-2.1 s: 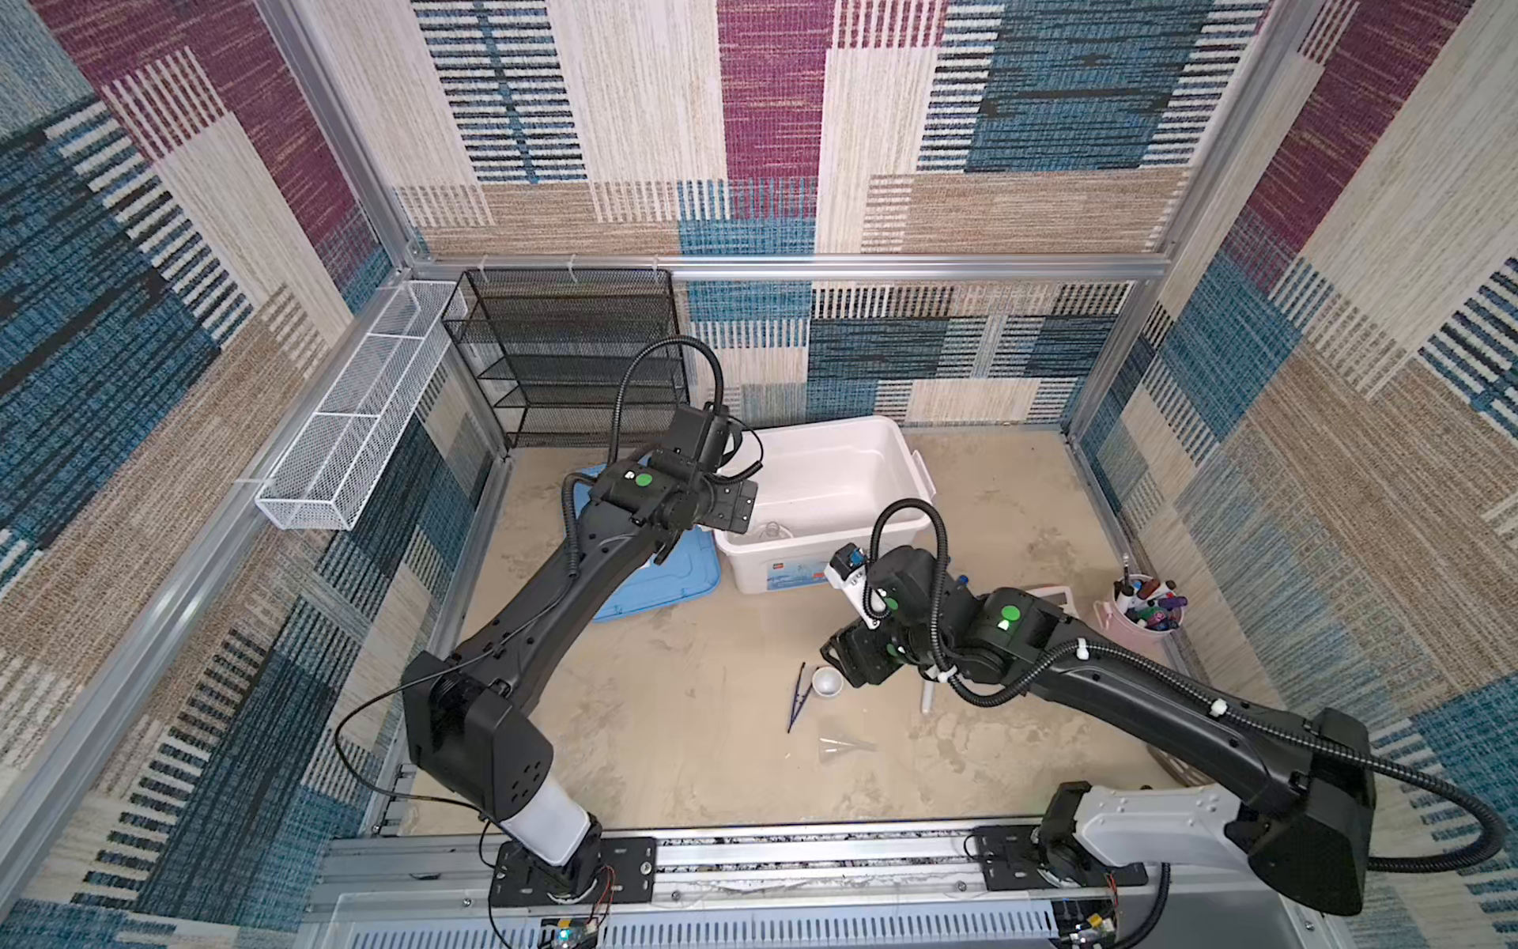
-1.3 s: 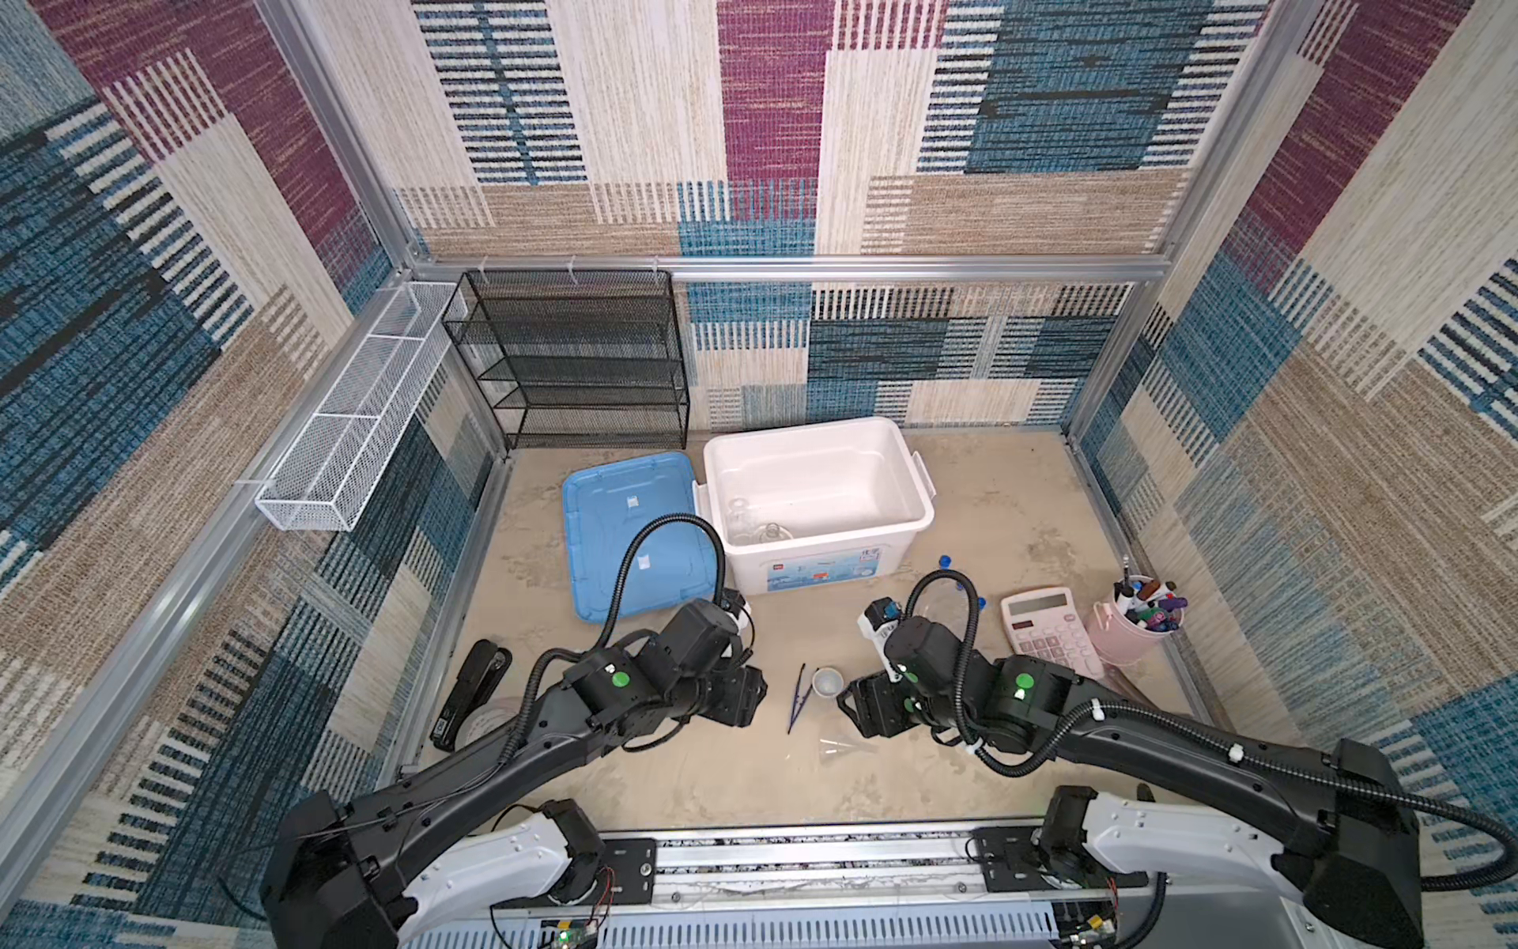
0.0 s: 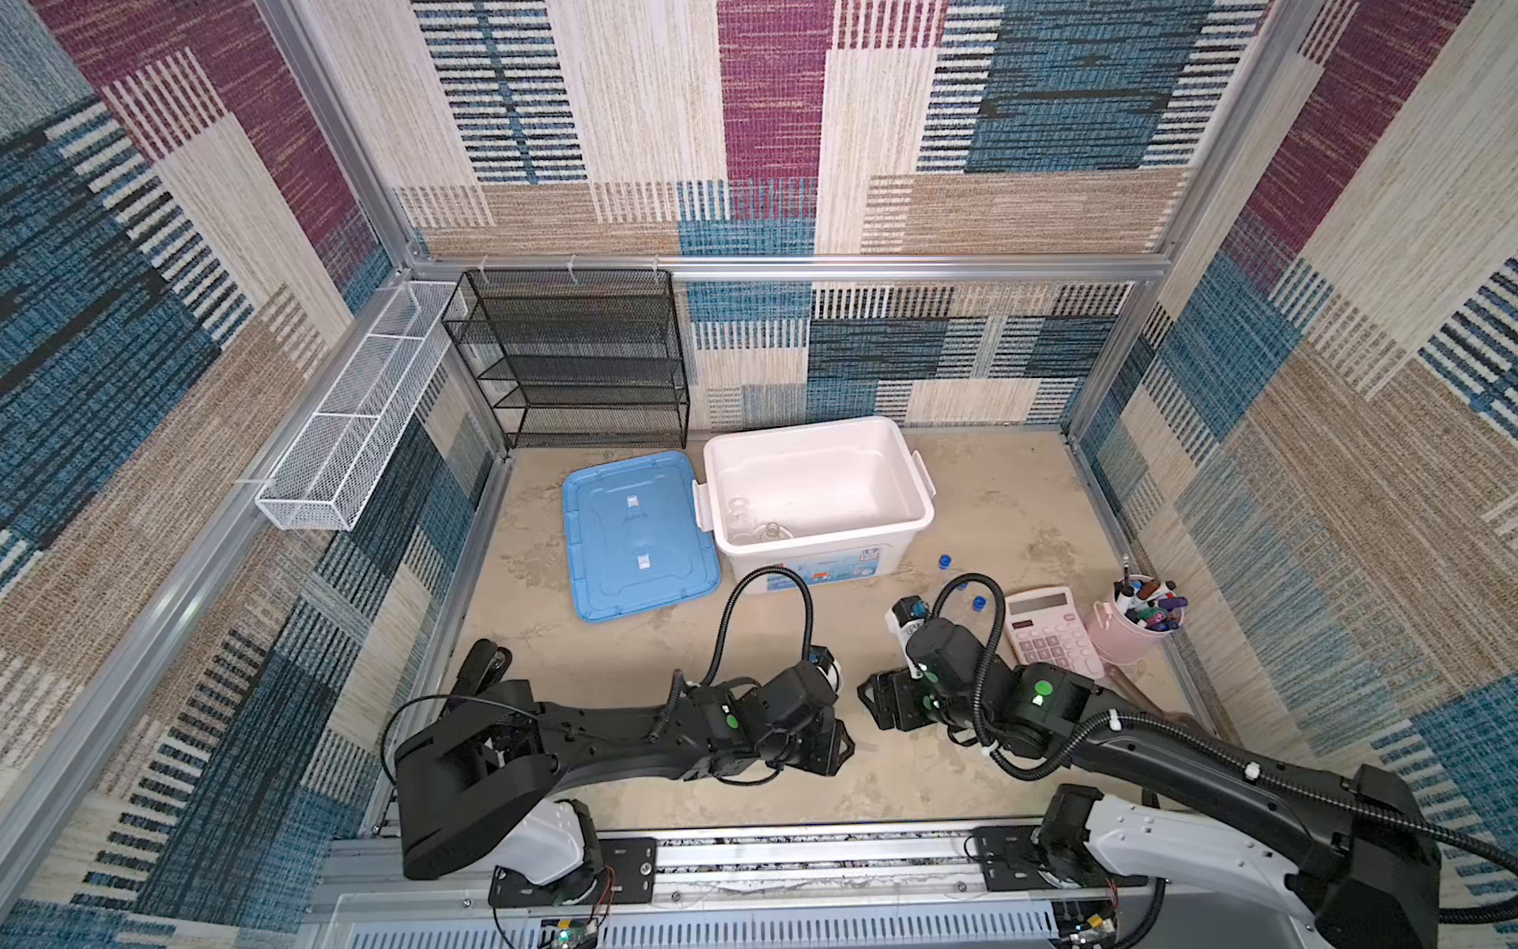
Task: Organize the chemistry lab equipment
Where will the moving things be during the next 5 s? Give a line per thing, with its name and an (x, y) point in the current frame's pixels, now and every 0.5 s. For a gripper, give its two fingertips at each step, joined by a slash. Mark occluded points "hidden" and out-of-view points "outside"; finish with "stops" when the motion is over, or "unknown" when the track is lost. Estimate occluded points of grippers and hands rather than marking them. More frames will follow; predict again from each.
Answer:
robot's left gripper: (830, 744)/(853, 750) (845, 745)/(850, 746) (847, 703)/(848, 703) (776, 559)/(778, 559) (796, 461)/(797, 461) (805, 474)/(806, 474) (803, 492)/(804, 492) (807, 496)/(809, 496) (805, 501)/(806, 501) (796, 509)/(797, 509) (795, 512)/(796, 512)
robot's right gripper: (860, 693)/(905, 681) (862, 685)/(908, 674) (855, 647)/(903, 637) (844, 608)/(900, 594) (828, 612)/(882, 591) (822, 624)/(874, 599) stops

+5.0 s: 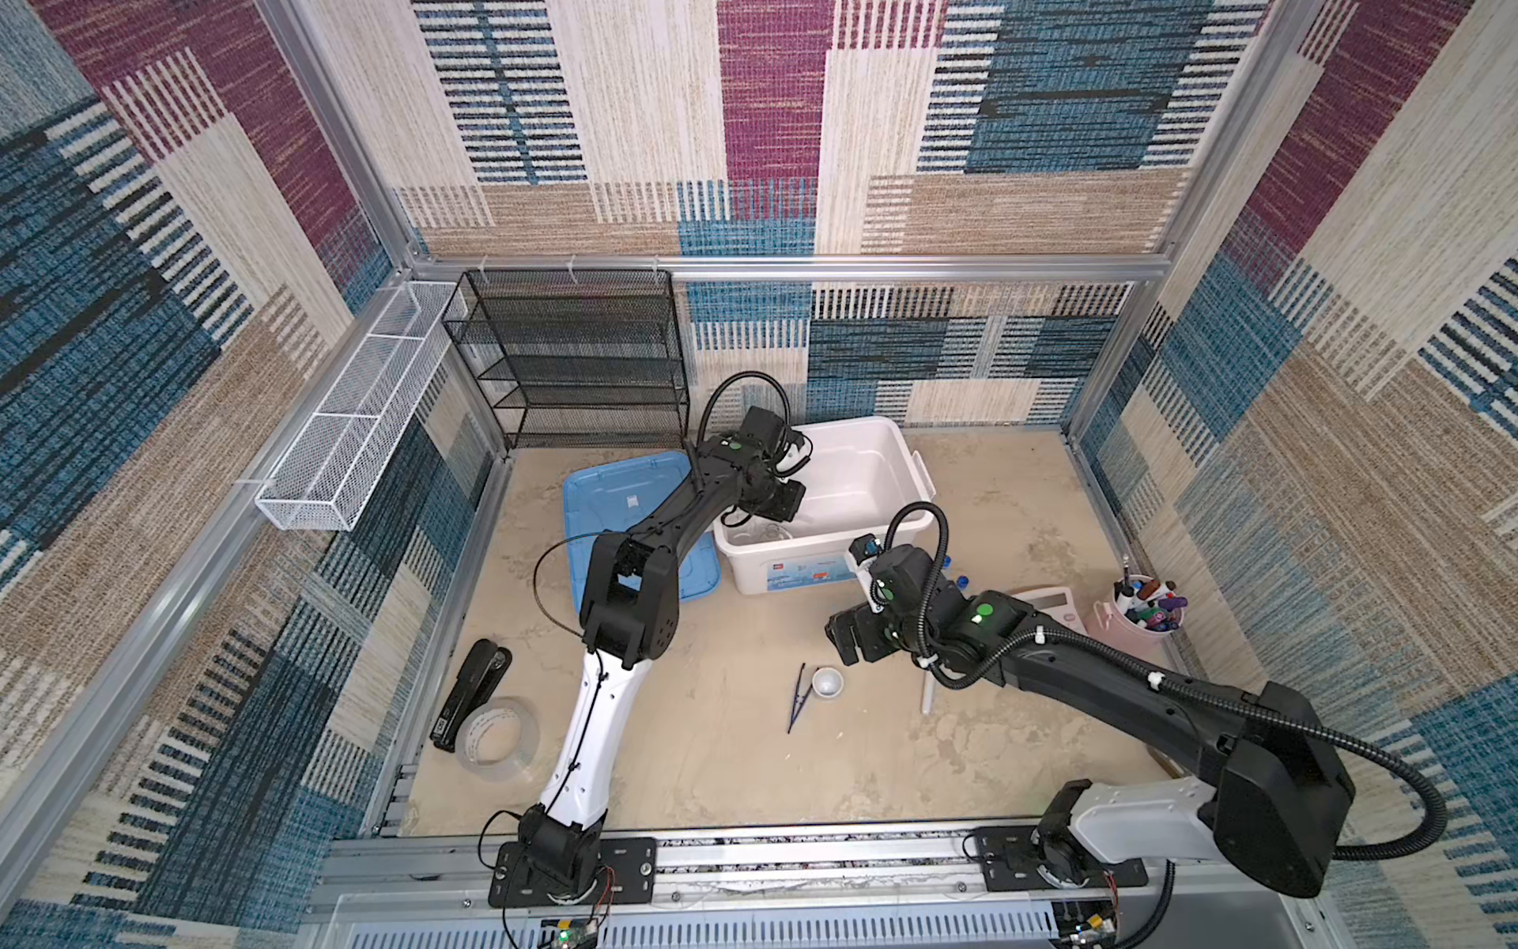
robot's left gripper: (795, 512)/(796, 512) (794, 516)/(795, 516) (792, 514)/(794, 514) (787, 512)/(795, 514) (778, 498)/(803, 506) (765, 461)/(815, 476) (747, 446)/(801, 463) (730, 471)/(786, 488) (721, 487)/(778, 502) (712, 500)/(770, 513) (709, 509)/(767, 521)
robot's right gripper: (828, 631)/(881, 608) (828, 633)/(882, 610) (828, 633)/(882, 610) (831, 638)/(884, 615) (839, 643)/(888, 628) (868, 659)/(909, 659) (889, 683)/(928, 689) (902, 691)/(942, 699) (901, 682)/(938, 691) (895, 679)/(926, 685) (890, 671)/(912, 674)

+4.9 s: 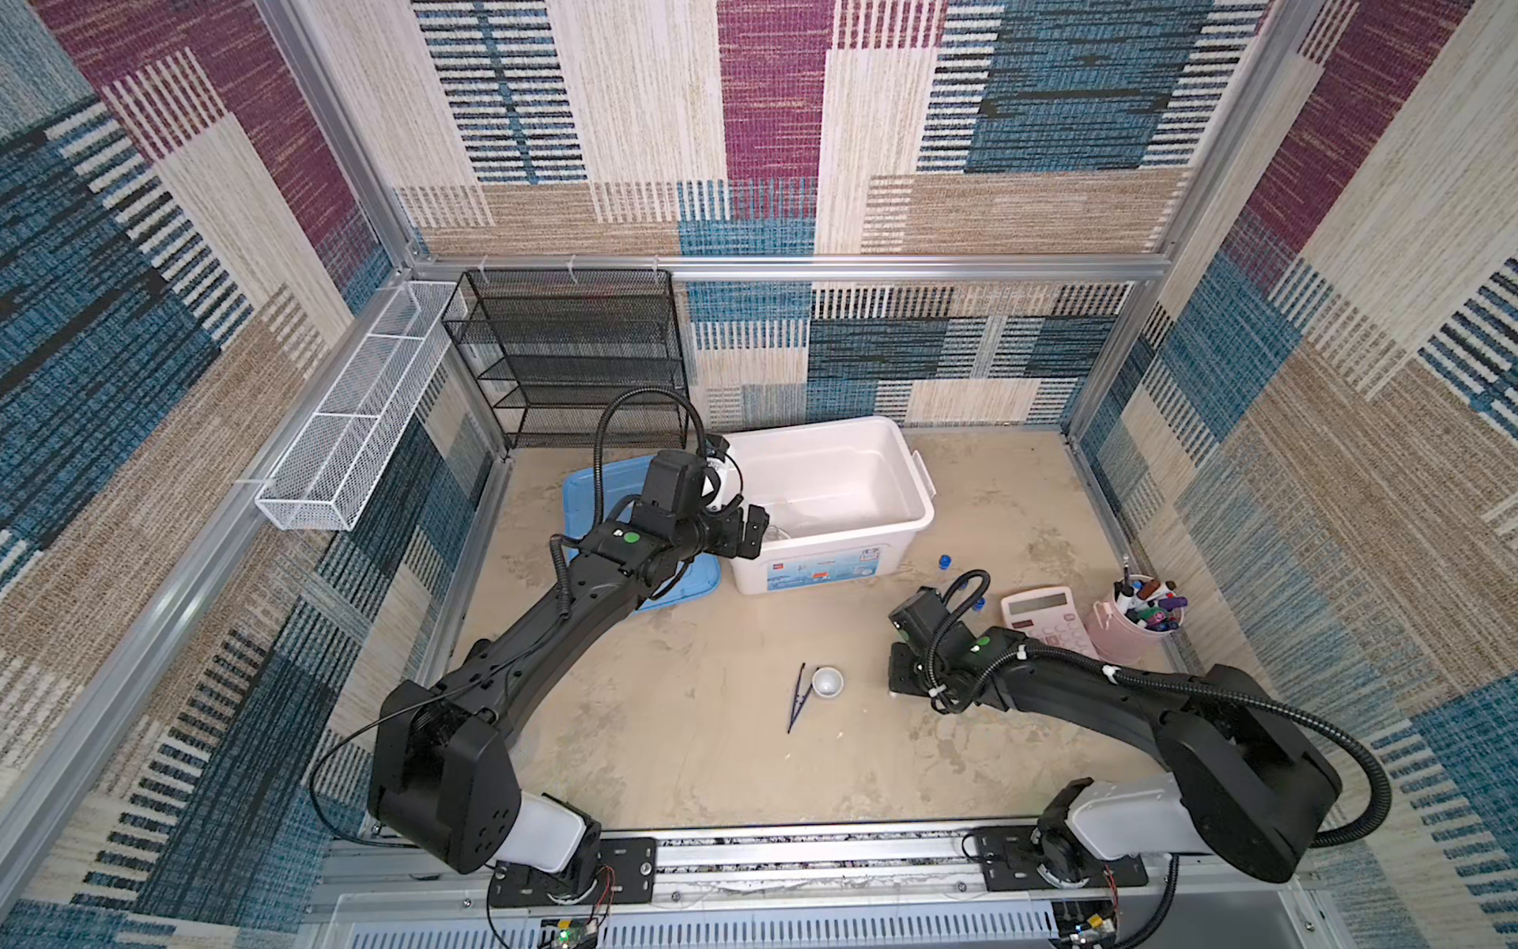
robot's left gripper: (710, 508)/(768, 520) (704, 515)/(762, 526) (696, 519)/(755, 530) (687, 523)/(747, 534) (678, 531)/(740, 542) (675, 537)/(737, 548) (673, 548)/(734, 561) (679, 559)/(741, 574) (689, 576)/(749, 594) (703, 581)/(761, 603) (708, 584)/(766, 607)
robot's right gripper: (890, 672)/(915, 676) (881, 663)/(894, 663) (869, 661)/(896, 660) (872, 654)/(883, 653) (864, 629)/(873, 628) (854, 559)/(864, 558) (854, 495)/(864, 493) (847, 464)/(856, 461) (837, 480)/(844, 476) (831, 495)/(838, 490) (829, 503)/(836, 499)

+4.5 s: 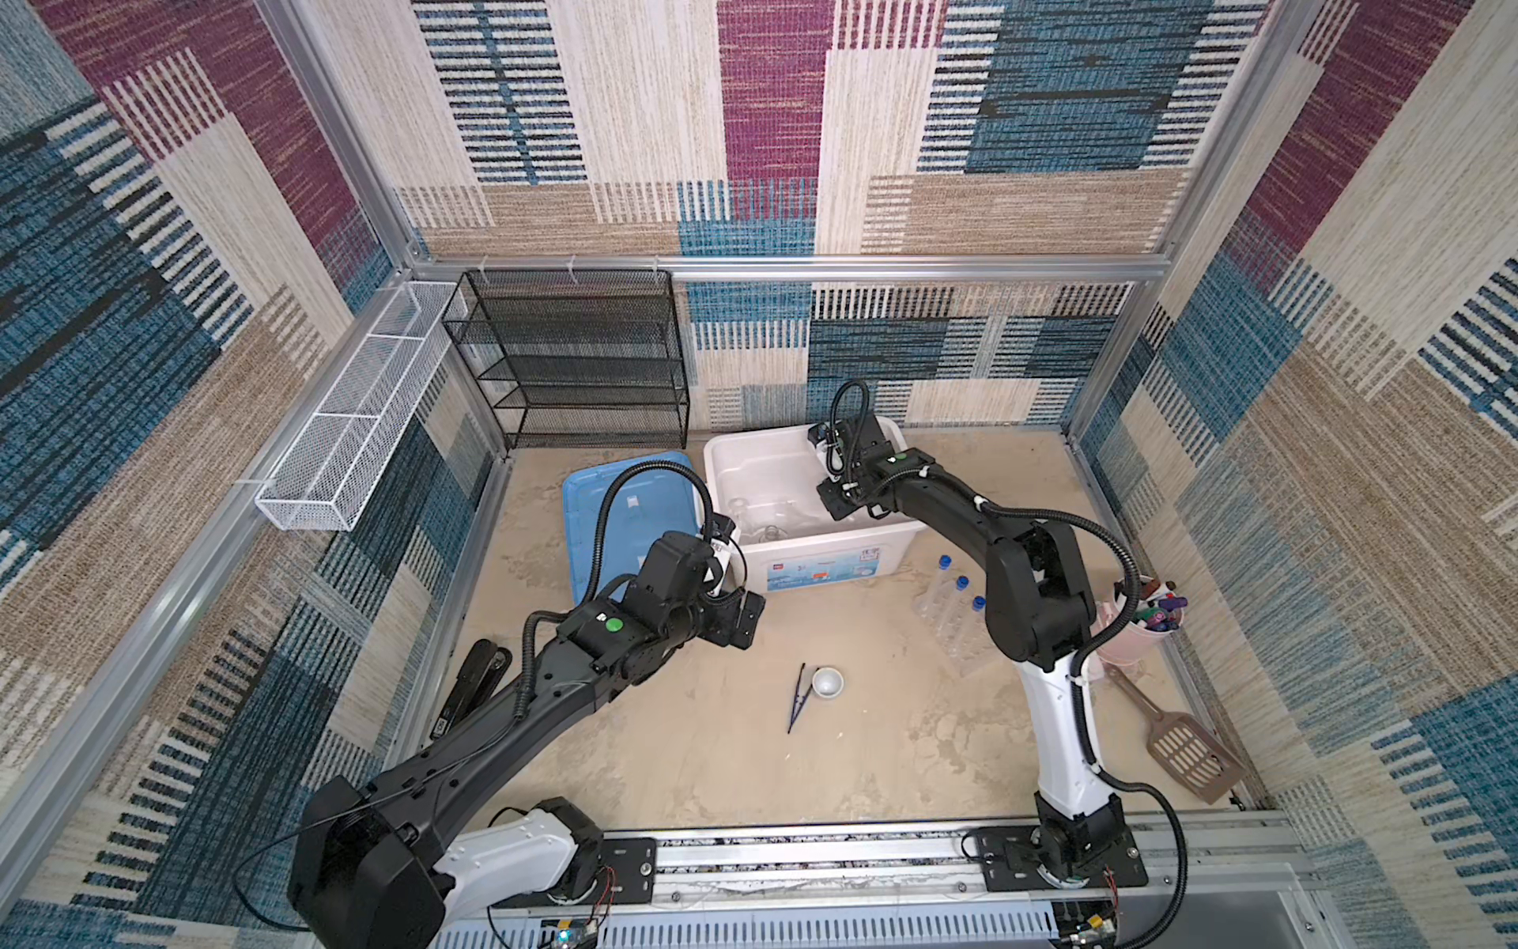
robot's left gripper: (704, 582)/(762, 604) (708, 584)/(767, 607) (715, 588)/(772, 613) (734, 610)/(789, 642) (722, 621)/(779, 651) (744, 678)/(789, 707) (773, 699)/(805, 719) (779, 702)/(797, 713) (786, 703)/(788, 704) (770, 694)/(773, 695) (778, 617)/(780, 619)
robot's right gripper: (831, 494)/(838, 490) (829, 503)/(836, 499) (829, 504)/(840, 498) (821, 487)/(851, 472) (832, 488)/(883, 464) (844, 544)/(900, 522) (848, 538)/(905, 519) (851, 536)/(908, 517) (854, 543)/(912, 523) (863, 528)/(922, 511) (880, 514)/(940, 500)

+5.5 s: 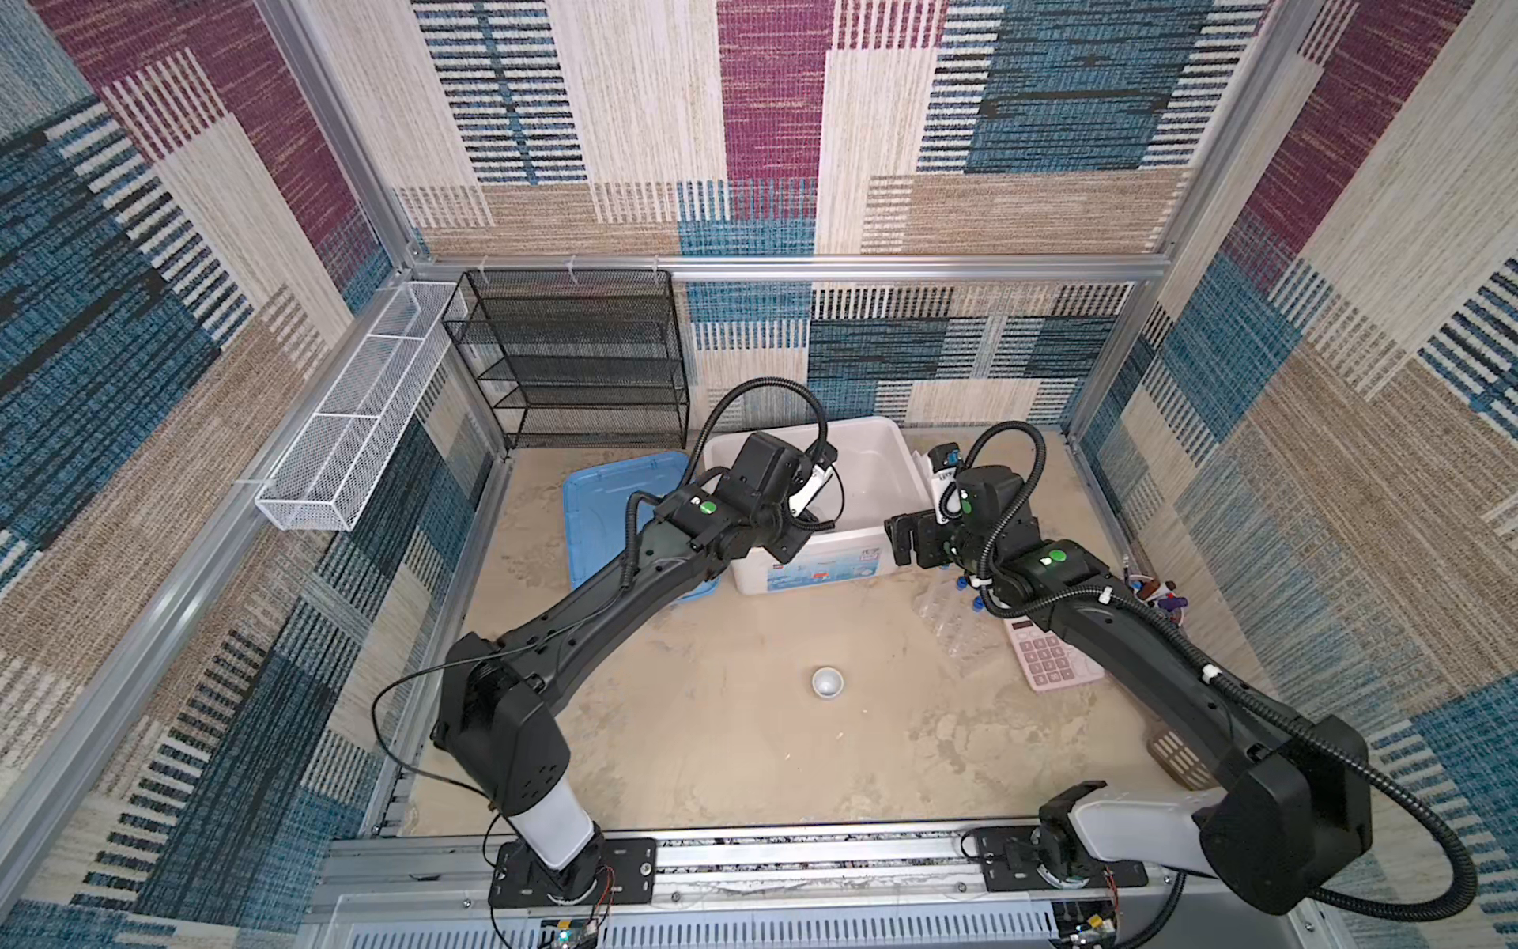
dark blue tweezers: hidden (873, 498) (871, 504) (863, 505) (851, 497) (844, 485) (836, 492) (829, 504) stops
robot's left gripper: (797, 514)/(799, 516) (853, 501)/(855, 503) (856, 520)/(858, 521) (857, 523)/(858, 525) (838, 511)/(839, 512) (835, 498)/(837, 499) (828, 503)/(829, 504) (823, 518)/(824, 519) (815, 524)/(816, 525) (811, 526)/(815, 528) (803, 514)/(821, 523)
robot's right gripper: (888, 524)/(948, 511) (894, 536)/(955, 522) (894, 541)/(954, 527) (892, 544)/(951, 529) (888, 552)/(945, 536) (888, 554)/(945, 539) (887, 555)/(944, 540) (881, 561)/(933, 546) (846, 600)/(894, 578) (858, 590)/(913, 568) (862, 576)/(920, 553)

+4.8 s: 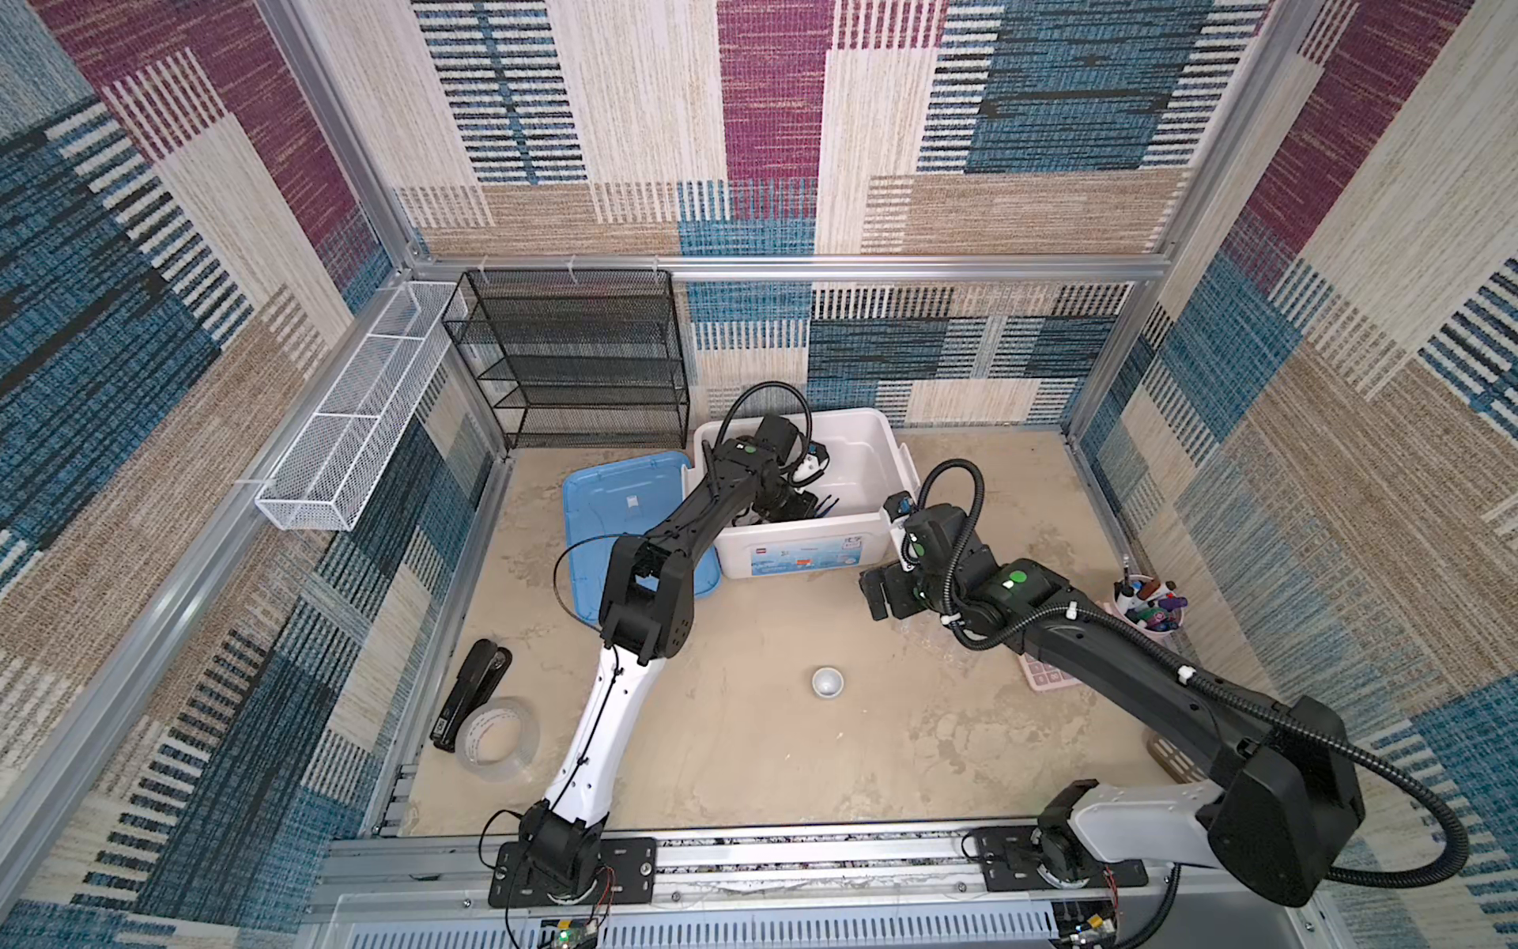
robot's left gripper: (808, 522)/(816, 526) (796, 500)/(826, 513) (761, 447)/(812, 469) (669, 480)/(731, 488) (633, 529)/(697, 529) (621, 547)/(686, 545) (616, 552)/(681, 550) (614, 556)/(680, 554) (609, 569)/(675, 566) (611, 587)/(676, 584) (611, 600)/(675, 596)
robot's right gripper: (862, 584)/(920, 562) (861, 572)/(918, 547) (817, 638)/(863, 599) (808, 696)/(847, 658) (808, 700)/(843, 667) (814, 701)/(841, 674) (816, 696)/(837, 676) (798, 666)/(819, 645) (784, 533)/(808, 516) (813, 456)/(837, 444) (821, 467)/(843, 457)

